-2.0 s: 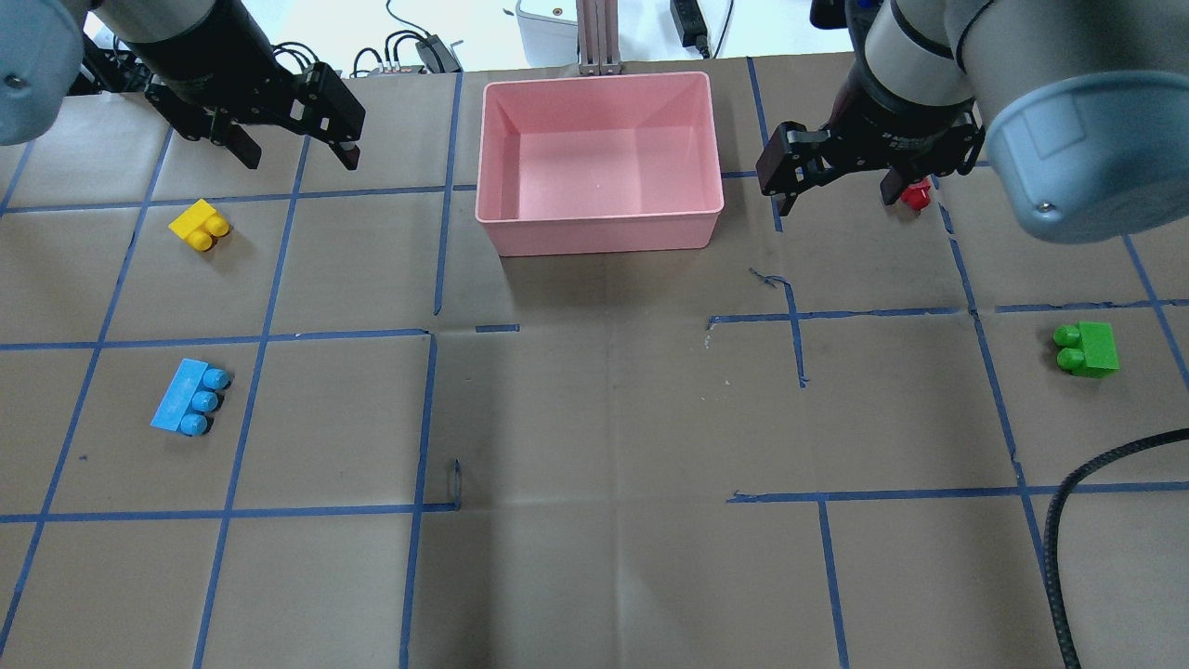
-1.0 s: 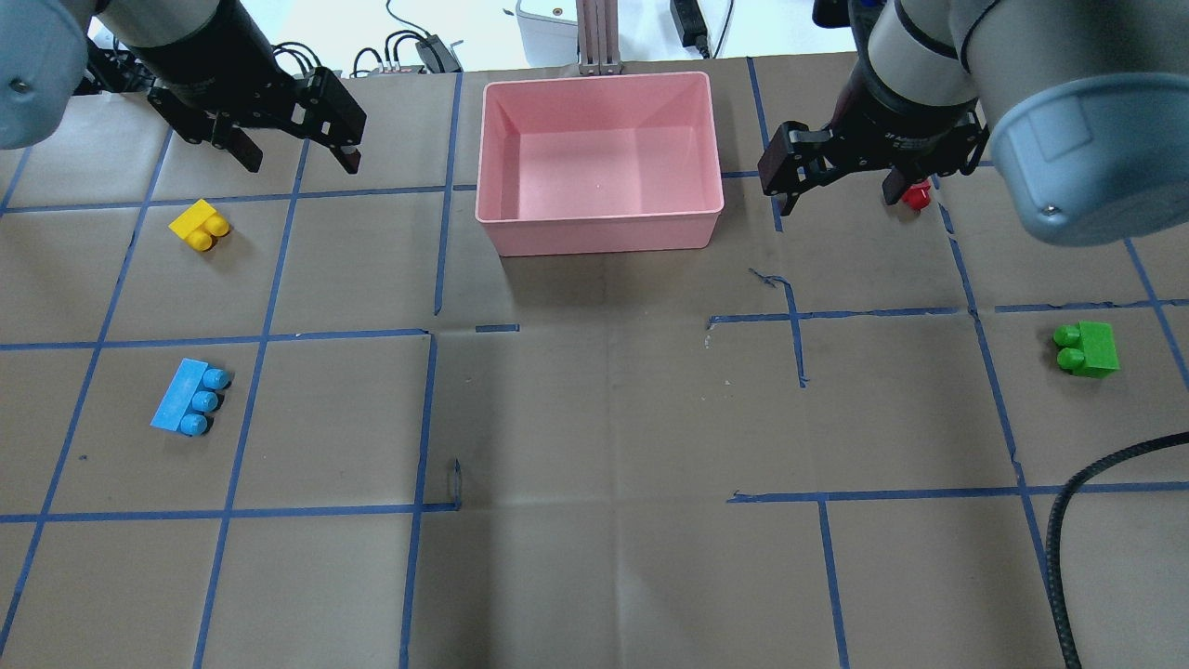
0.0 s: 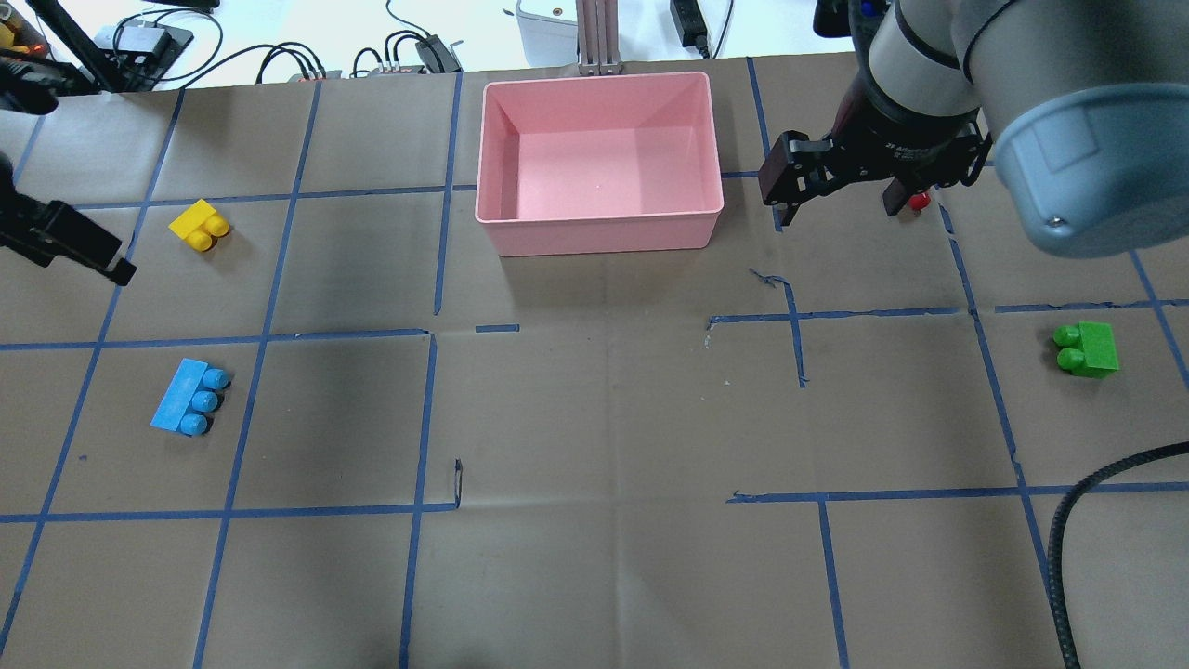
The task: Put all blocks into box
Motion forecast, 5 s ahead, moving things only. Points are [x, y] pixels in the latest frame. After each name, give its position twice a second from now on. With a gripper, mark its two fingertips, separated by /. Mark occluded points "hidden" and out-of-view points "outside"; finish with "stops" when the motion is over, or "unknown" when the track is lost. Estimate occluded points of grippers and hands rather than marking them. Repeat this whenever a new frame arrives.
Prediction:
robot's left gripper: [62, 260]/[134, 276] [0, 317]/[64, 335] [61, 336]/[123, 348] [127, 341]/[185, 351] [167, 352]/[222, 365] [180, 361]/[233, 375] [180, 378]/[233, 392] [171, 393]/[222, 407] [176, 391]/[223, 404] [188, 393]/[220, 402] [196, 394]/[209, 397]
robot's right gripper: [785, 217]/[882, 208] [799, 212]/[894, 205] [936, 193]/[1031, 173] [1072, 253]/[1160, 235] [1070, 292]/[1152, 286] [1060, 287]/[1139, 290] [1068, 291]/[1144, 295] [1055, 308]/[1128, 313] [1054, 327]/[1126, 334] [1051, 336]/[1122, 343] [1050, 341]/[1117, 348]

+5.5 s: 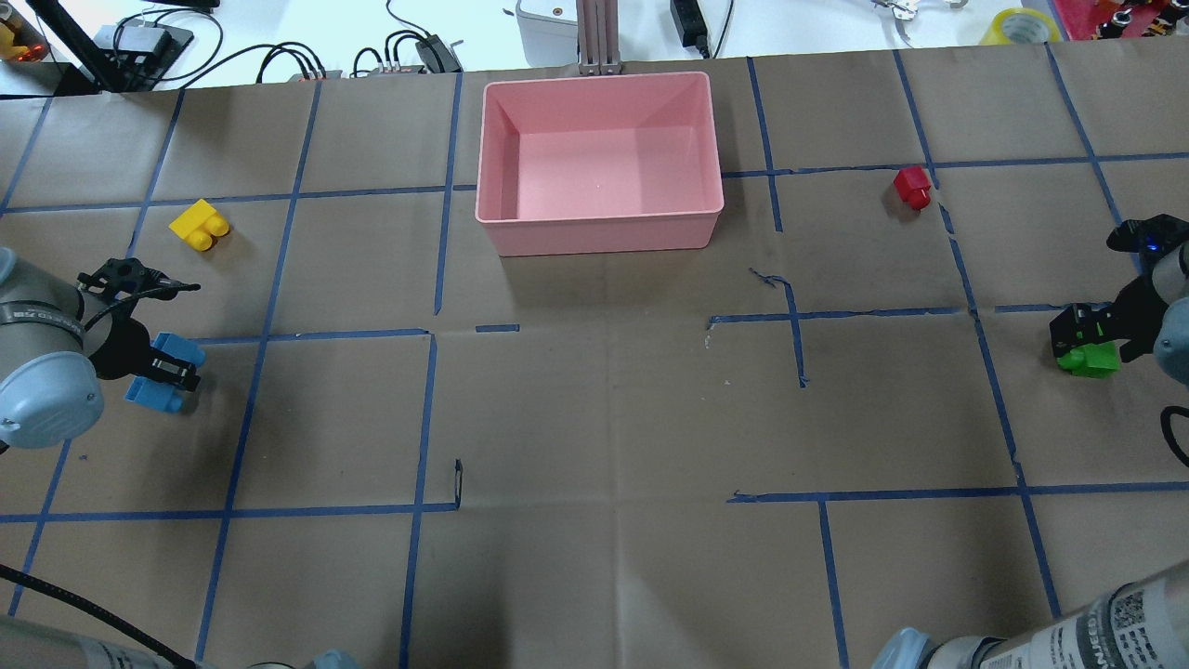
blue block: [165, 372] [128, 294] [166, 192] [296, 106] [480, 88] [531, 125] [549, 142] stops
green block: [1087, 347] [1095, 346] [1122, 302] [1139, 192] [1065, 99] [955, 82] [857, 57] [712, 40] [615, 71] [612, 152] [641, 165]
robot's left gripper: [190, 382]/[199, 385] [156, 321]/[166, 324] [176, 195]/[187, 197] [319, 104]/[330, 104] [490, 88]/[500, 87] [542, 126]/[552, 124] [527, 113]/[571, 103] [430, 74]/[495, 56] [275, 67]/[342, 54] [156, 106]/[216, 105] [88, 139]/[129, 166]
robot's right gripper: [1057, 350]/[1124, 356] [1063, 353]/[1111, 358] [1089, 315]/[1139, 318] [1108, 202]/[1160, 198] [1036, 114]/[1087, 100] [926, 97]/[972, 83] [829, 72]/[871, 61] [685, 54]/[725, 46] [587, 80]/[626, 76] [575, 83]/[635, 77] [640, 77]/[703, 73]

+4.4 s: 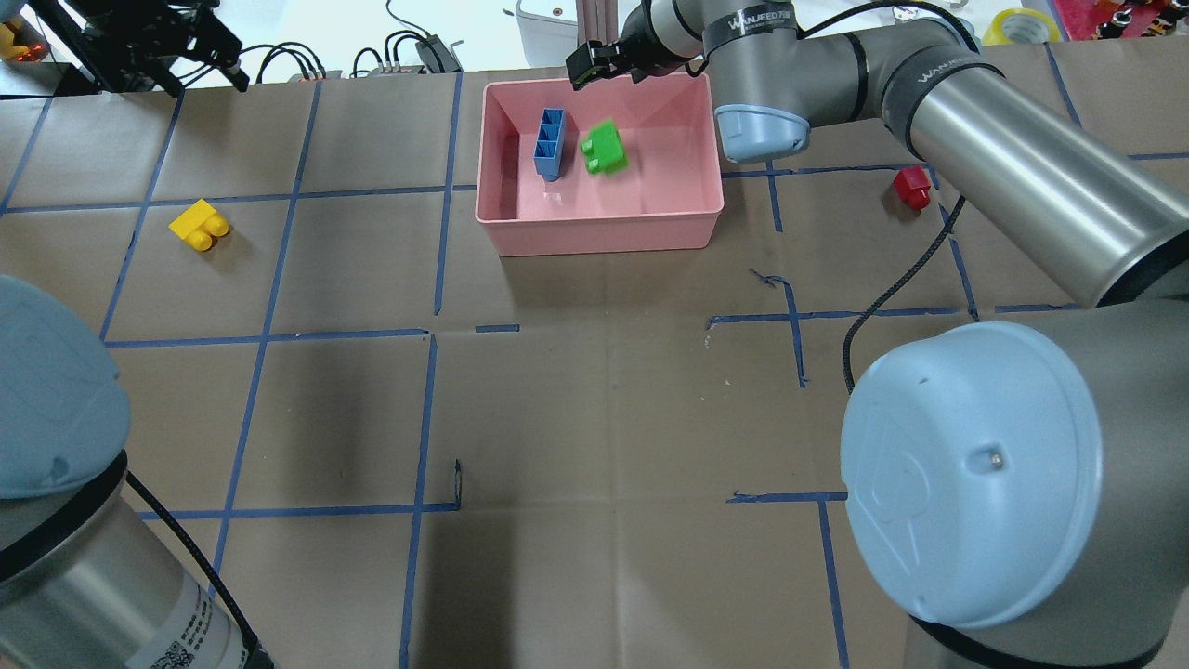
green block: [602, 147] [641, 165] stops
red block: [912, 188] [912, 188] [912, 188] [912, 188] [912, 188] [912, 188] [912, 188] [912, 188] [910, 188] [890, 146] [779, 100]
robot's left gripper: [183, 92]/[246, 87] [97, 136]/[144, 155] [103, 149]/[134, 181] [151, 181]/[180, 212] [184, 215]/[214, 247] [184, 213]/[214, 245] [186, 210]/[218, 243] [188, 210]/[213, 236] stops
robot's right gripper: [577, 82]/[629, 77] [607, 80]/[669, 75] [750, 72]/[819, 70] [859, 104]/[928, 100] [867, 136]/[930, 134] [872, 158]/[933, 154] [882, 183]/[938, 182] [888, 189]/[934, 189] [898, 192]/[920, 192] [897, 146]/[921, 144] [767, 100]/[792, 101]

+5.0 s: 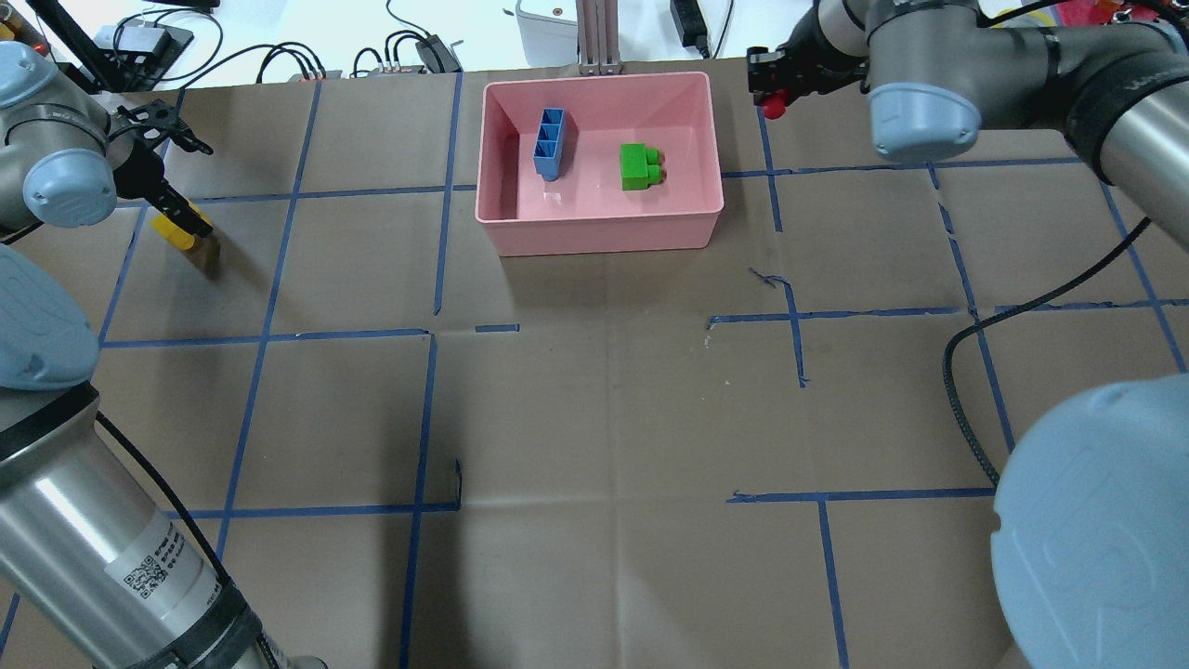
red block: [771, 97] [672, 97] [623, 122] [561, 184] stops
yellow block: [180, 225] [147, 175] [169, 120] [269, 90] [403, 87] [528, 94] [576, 143] [599, 159] stops
robot's left gripper: [185, 210]/[206, 232] [156, 160]/[180, 183] [176, 104]/[203, 127] [270, 78]/[303, 94] [398, 63]/[438, 70] [509, 87]/[549, 81] [528, 103]/[580, 90] [511, 86]/[573, 71] [394, 72]/[467, 68] [299, 151]/[380, 159] [288, 176]/[373, 186]
robot's right gripper: [757, 100]/[781, 101] [655, 96]/[679, 102] [616, 104]/[644, 112] [623, 69]/[688, 85] [720, 91]/[793, 92] [809, 189]/[899, 177] [831, 260]/[931, 242] [810, 278]/[910, 256] [801, 254]/[897, 233] [787, 255]/[884, 240] [783, 258]/[880, 246]

